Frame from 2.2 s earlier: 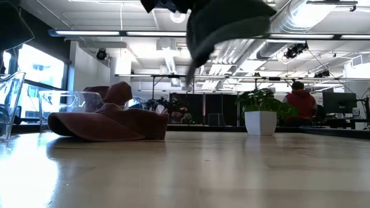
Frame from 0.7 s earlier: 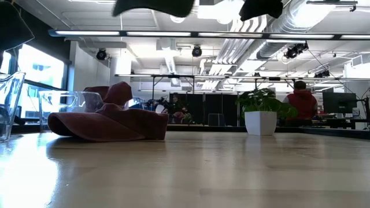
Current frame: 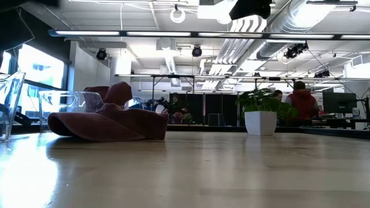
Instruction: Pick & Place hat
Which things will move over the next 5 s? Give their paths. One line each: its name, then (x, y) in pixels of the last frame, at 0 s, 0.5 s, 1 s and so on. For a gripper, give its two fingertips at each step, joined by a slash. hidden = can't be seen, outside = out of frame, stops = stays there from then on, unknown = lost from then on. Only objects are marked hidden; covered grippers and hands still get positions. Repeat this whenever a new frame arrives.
dark green baseball cap: (26, 3) (17, 19) (11, 30) (7, 37) (6, 39) stops
robot's left gripper: outside outside outside outside outside outside outside (139, 31)/(139, 31) (155, 101)/(155, 101) (157, 42)/(157, 42) (115, 19)/(115, 19)
robot's right gripper: (230, 15)/(231, 18) (227, 14)/(230, 17) (226, 12)/(229, 15) (226, 11)/(228, 15) (225, 9)/(226, 12) (225, 8)/(226, 11) (225, 2)/(225, 8) (244, 15)/(243, 23) outside/(274, 4) outside/(227, 6) (164, 81)/(174, 92)

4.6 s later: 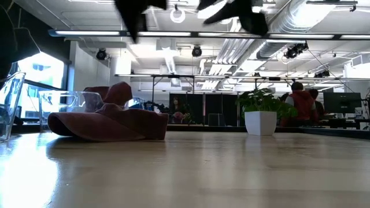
maroon baseball cap: (111, 124) (104, 125) (103, 122) (125, 108) (146, 95) (157, 88) (126, 109) (107, 120) (103, 121) (102, 122) (108, 117)
robot's left gripper: (135, 42)/(135, 42) (116, 12)/(116, 12) (118, 11)/(118, 11) (123, 3)/(123, 3) (147, 1)/(147, 1) (149, 10)/(149, 10) (137, 6)/(137, 6) (122, 31)/(122, 31) (145, 93)/(145, 93) (143, 112)/(152, 108) (126, 131)/(132, 128)
robot's right gripper: (201, 13)/(207, 24) (162, 99)/(174, 110) (141, 114)/(148, 121) (173, 48)/(174, 49) outside (188, 48)/(188, 48) (173, 82)/(172, 82) (199, 47)/(197, 60) (255, 43)/(253, 48) (258, 30)/(256, 34) (258, 29)/(257, 34)

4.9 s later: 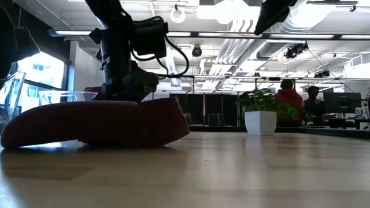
maroon baseball cap: (99, 123) (141, 92) (171, 65) (167, 69) (169, 70) (178, 77) (188, 96) (198, 119) (200, 124) stops
robot's left gripper: (124, 131)/(133, 129) (163, 83)/(163, 83) (184, 44)/(184, 44) (183, 45)/(183, 45) (183, 45)/(183, 45) (182, 46)/(182, 46) (162, 63)/(167, 59) (165, 57)/(168, 54) (248, 53)/(257, 43) (247, 89)/(264, 87) (242, 112)/(256, 113)
robot's right gripper: (258, 30)/(257, 34) (255, 28)/(255, 34) (223, 43)/(226, 59) (199, 44)/(202, 59) (194, 55)/(200, 68) (210, 72)/(212, 72) (214, 87)/(215, 87) (243, 93)/(258, 101) (293, 30)/(304, 44) (295, 27)/(304, 41) (295, 26)/(304, 41)

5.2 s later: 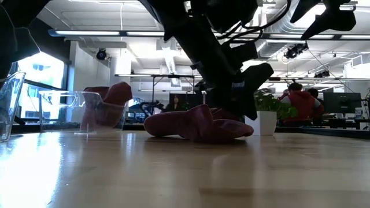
maroon baseball cap: (200, 124) (196, 125) (179, 120) (194, 82) (207, 51) (216, 55) (249, 74) (277, 54) (321, 44) (319, 52) (311, 51)
robot's left gripper: (241, 111)/(252, 113) (240, 135)/(251, 138) (215, 124)/(215, 125) (204, 27)/(204, 27) outside outside outside outside outside outside outside
robot's right gripper: (292, 24)/(302, 39) (289, 20)/(298, 36) (283, 11)/(290, 30) outside/(287, 18) outside/(249, 13) (242, 1)/(238, 11) (250, 2)/(250, 3) outside outside outside outside

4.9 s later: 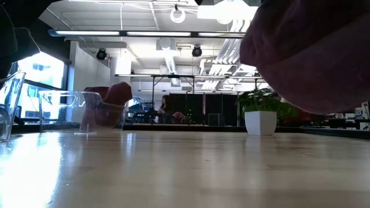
maroon baseball cap: (313, 53) (304, 42) (246, 32) (163, 43) (123, 54) (110, 60) (104, 65) (88, 81) (96, 82) (98, 94) (98, 94)
robot's left gripper: outside outside outside (163, 2)/(163, 1) (131, 33)/(130, 33) (123, 39)/(123, 39) (118, 40)/(117, 40) (95, 59)/(95, 59) (109, 56)/(109, 56) (105, 70)/(102, 71) (106, 71)/(104, 72)

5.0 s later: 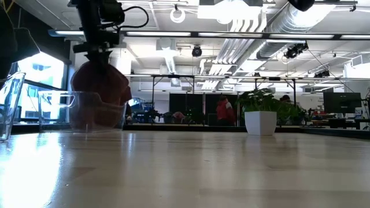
maroon baseball cap: (98, 94) (101, 95) (101, 96) (101, 96) (101, 97) (101, 99) (101, 99) (101, 99) (101, 100) (101, 101) (101, 103)
robot's left gripper: (106, 71)/(104, 72) (104, 72)/(104, 72) (95, 55)/(100, 53) (91, 44)/(95, 39) (105, 79)/(105, 79) (98, 52)/(98, 52) (100, 14)/(100, 13) (110, 8)/(110, 8) (124, 10)/(124, 9) (128, 12)/(129, 11) (123, 5)/(123, 4)
robot's right gripper: outside outside outside outside outside outside outside outside (295, 8)/(295, 8) (286, 49)/(286, 49) (287, 51)/(287, 51)

